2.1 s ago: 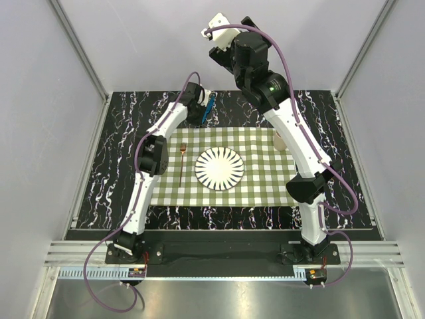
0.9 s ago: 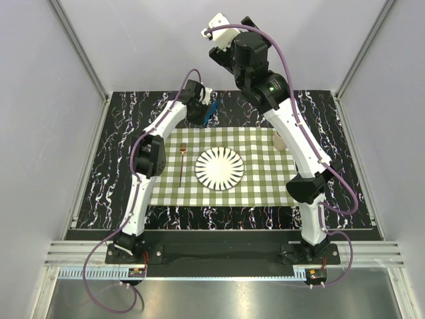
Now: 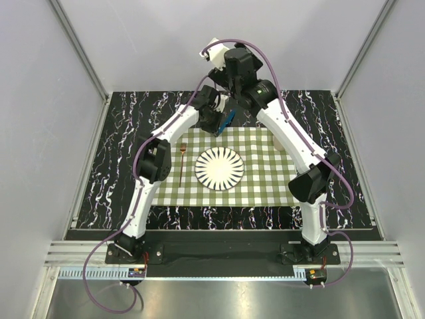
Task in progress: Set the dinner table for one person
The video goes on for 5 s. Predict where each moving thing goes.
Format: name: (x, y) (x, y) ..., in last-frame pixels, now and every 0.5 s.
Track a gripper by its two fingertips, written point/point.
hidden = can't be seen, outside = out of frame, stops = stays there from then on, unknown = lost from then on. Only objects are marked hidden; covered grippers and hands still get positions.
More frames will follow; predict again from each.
robot's left gripper: (216, 135)/(217, 135) (209, 134)/(223, 138) (164, 106)/(183, 108) (128, 103)/(150, 105) (126, 104)/(148, 107) (125, 104)/(147, 107) (124, 104)/(147, 106) (125, 110)/(147, 114) (129, 108)/(151, 114) (130, 103)/(152, 109) (130, 101)/(152, 107)
robot's right gripper: (232, 76)/(250, 58) (237, 74)/(256, 57) (246, 104)/(265, 91) (230, 137)/(241, 122) (235, 133)/(236, 114) (236, 125)/(227, 107) (219, 127)/(229, 110) (217, 119)/(231, 120) (206, 122)/(218, 125) (212, 130)/(225, 134) (218, 130)/(231, 133)

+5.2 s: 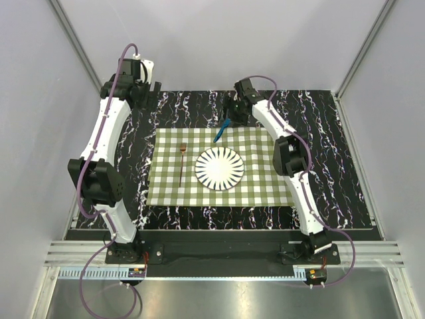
robot's left gripper: (130, 101)/(152, 107) (127, 106)/(149, 111) (124, 105)/(146, 109) (118, 103)/(142, 107) (118, 102)/(142, 106) (121, 101)/(144, 104) (123, 101)/(146, 104) stops
robot's right gripper: (218, 123)/(232, 127) (211, 130)/(224, 133) (216, 132)/(223, 133) (221, 133)/(224, 134) (233, 135)/(236, 135) (238, 134)/(246, 134) (227, 128)/(237, 127) (220, 137)/(229, 135) (224, 137)/(225, 137) stops

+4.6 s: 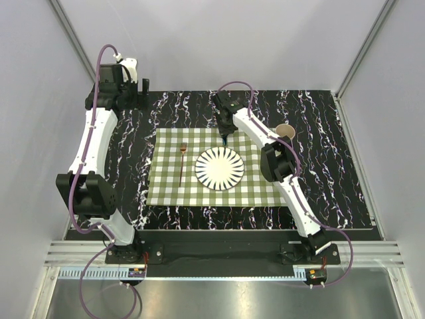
blue knife: (224, 128) (226, 125) (228, 126) (228, 126) (229, 125) (229, 125) (228, 125) (227, 126) (230, 125) (234, 125) (234, 125)
robot's left gripper: (124, 100)/(147, 102) (125, 101)/(148, 103) (127, 101)/(149, 102) (127, 101)/(149, 102) (127, 101)/(149, 102) (127, 101)/(149, 102) (127, 101)/(149, 103) (123, 93)/(146, 96) (119, 89)/(143, 92) stops
robot's right gripper: (225, 136)/(225, 136) (227, 131)/(227, 131) (235, 129)/(235, 129) (230, 122)/(237, 119) (227, 127)/(233, 124) (227, 127)/(232, 125) (226, 127)/(231, 125) (226, 127)/(229, 126) (230, 127)/(230, 127) (236, 122)/(236, 122) (239, 127)/(248, 122)

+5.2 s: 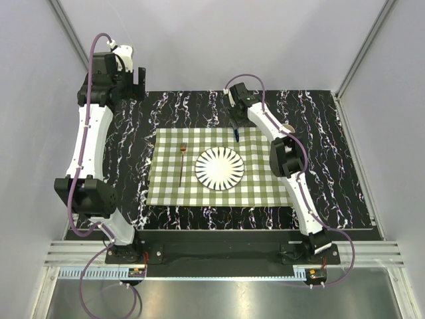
blue knife: (234, 125) (234, 125) (234, 125) (232, 125) (230, 126) (231, 126) (233, 126) (237, 128) (245, 132) (252, 138) (256, 150)
robot's left gripper: (118, 88)/(143, 91) (119, 88)/(143, 91) (119, 88)/(143, 91) (118, 88)/(142, 91) (117, 88)/(141, 92) (113, 85)/(138, 91) (108, 80)/(134, 87) (107, 78)/(134, 85) (113, 82)/(139, 90) (117, 84)/(142, 92) (126, 84)/(150, 93)
robot's right gripper: (237, 127)/(249, 121) (235, 122)/(244, 117) (230, 126)/(238, 122) (230, 132)/(237, 129) (230, 132)/(235, 130) (234, 132)/(237, 130) (240, 132)/(240, 132) (241, 133)/(241, 133) (250, 139)/(250, 139) (256, 144)/(256, 144) (258, 156)/(258, 156)

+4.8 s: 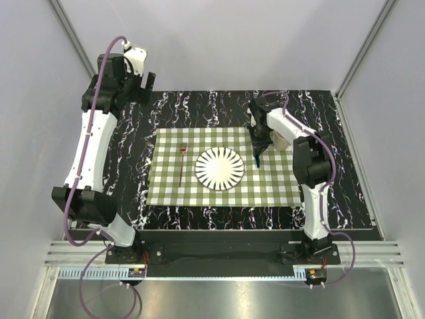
blue knife: (255, 148) (258, 154) (261, 161) stops
robot's left gripper: (123, 85)/(147, 93) (134, 86)/(158, 96) (139, 86)/(162, 97) (139, 87)/(162, 97) (140, 87)/(163, 97) (141, 86)/(164, 96) (141, 85)/(164, 95) (141, 83)/(163, 94) stops
robot's right gripper: (257, 155)/(257, 155) (260, 167)/(260, 167) (262, 168)/(262, 168) (259, 160)/(261, 160) (259, 162)/(262, 162) (261, 166)/(264, 165) stops

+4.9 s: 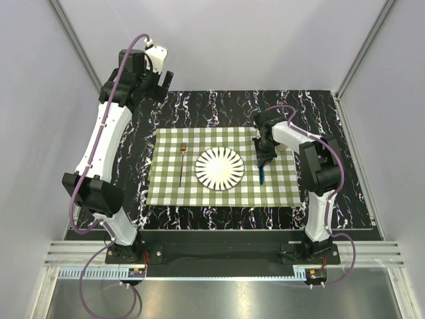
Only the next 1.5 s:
robot's left gripper: (140, 81)/(163, 91) (141, 83)/(164, 94) (144, 97)/(166, 106) (146, 106)/(168, 117)
robot's right gripper: (260, 166)/(261, 166) (254, 167)/(266, 166) (251, 143)/(265, 140) (254, 118)/(275, 109)

